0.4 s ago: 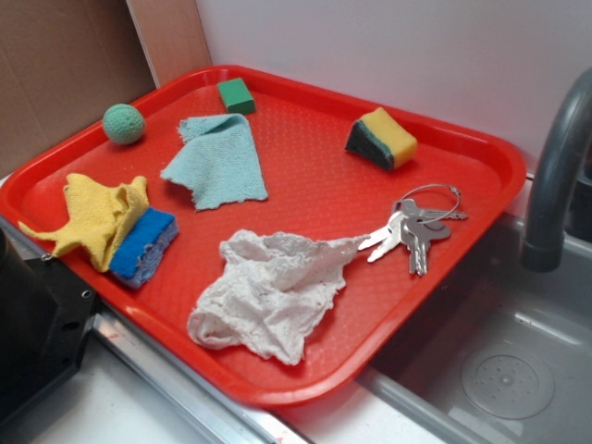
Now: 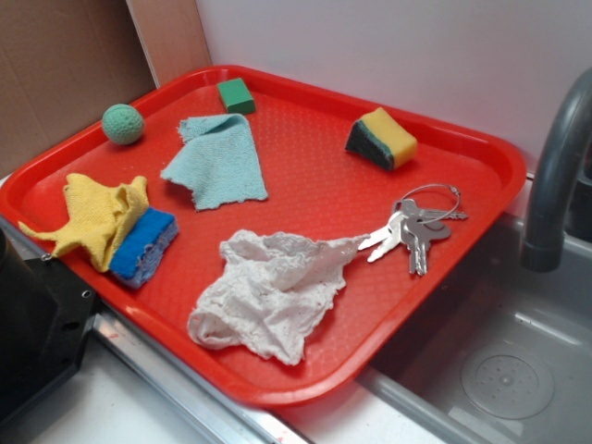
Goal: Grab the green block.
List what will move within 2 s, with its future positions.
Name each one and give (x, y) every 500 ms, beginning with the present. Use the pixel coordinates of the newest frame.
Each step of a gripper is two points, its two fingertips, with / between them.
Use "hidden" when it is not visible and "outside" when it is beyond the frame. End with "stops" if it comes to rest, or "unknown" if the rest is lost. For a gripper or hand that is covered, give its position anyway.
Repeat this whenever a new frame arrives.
robot's right gripper: outside (77, 35)/(146, 45) (175, 65)/(239, 53) (225, 82)/(283, 71) (215, 104)/(264, 98)

